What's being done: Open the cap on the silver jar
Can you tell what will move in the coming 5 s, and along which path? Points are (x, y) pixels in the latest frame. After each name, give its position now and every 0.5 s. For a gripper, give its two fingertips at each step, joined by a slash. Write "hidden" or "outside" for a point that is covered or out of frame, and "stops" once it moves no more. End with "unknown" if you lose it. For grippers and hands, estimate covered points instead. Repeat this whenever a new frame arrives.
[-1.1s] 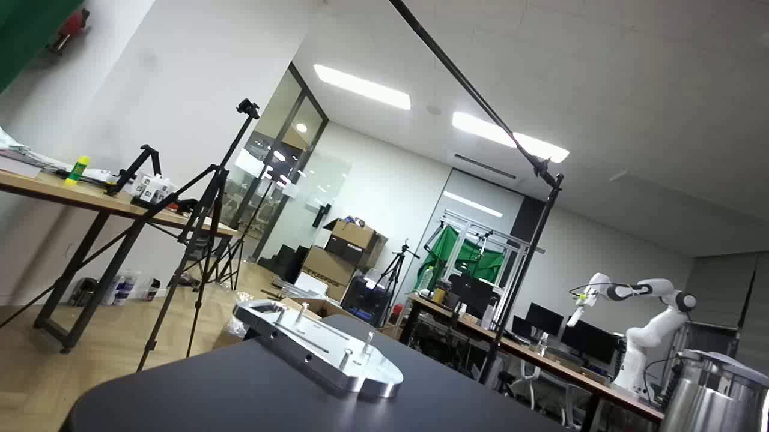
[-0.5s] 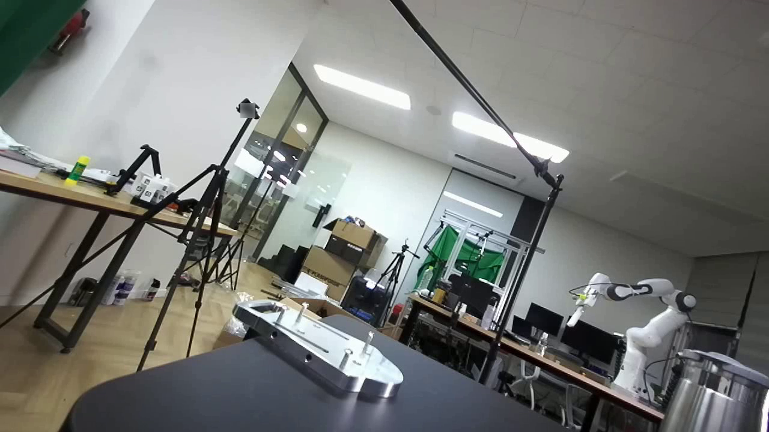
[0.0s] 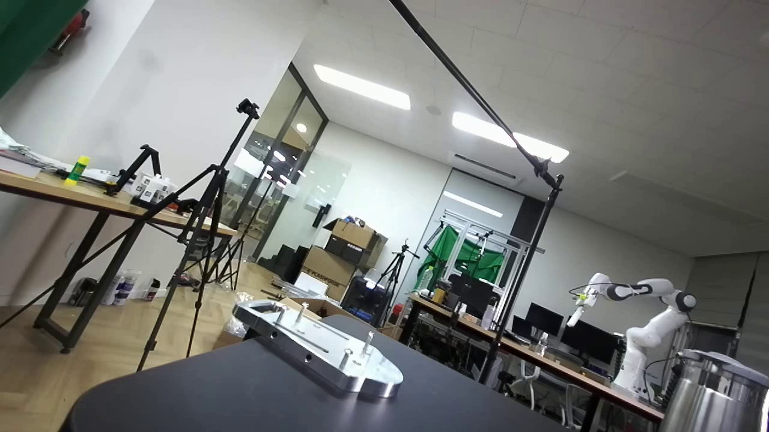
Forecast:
gripper: outside outside outside (745, 328)/(744, 328) (710, 346)/(710, 346) (709, 356)/(709, 355) (709, 359)/(708, 358) (711, 346)/(711, 346) outside outside outside

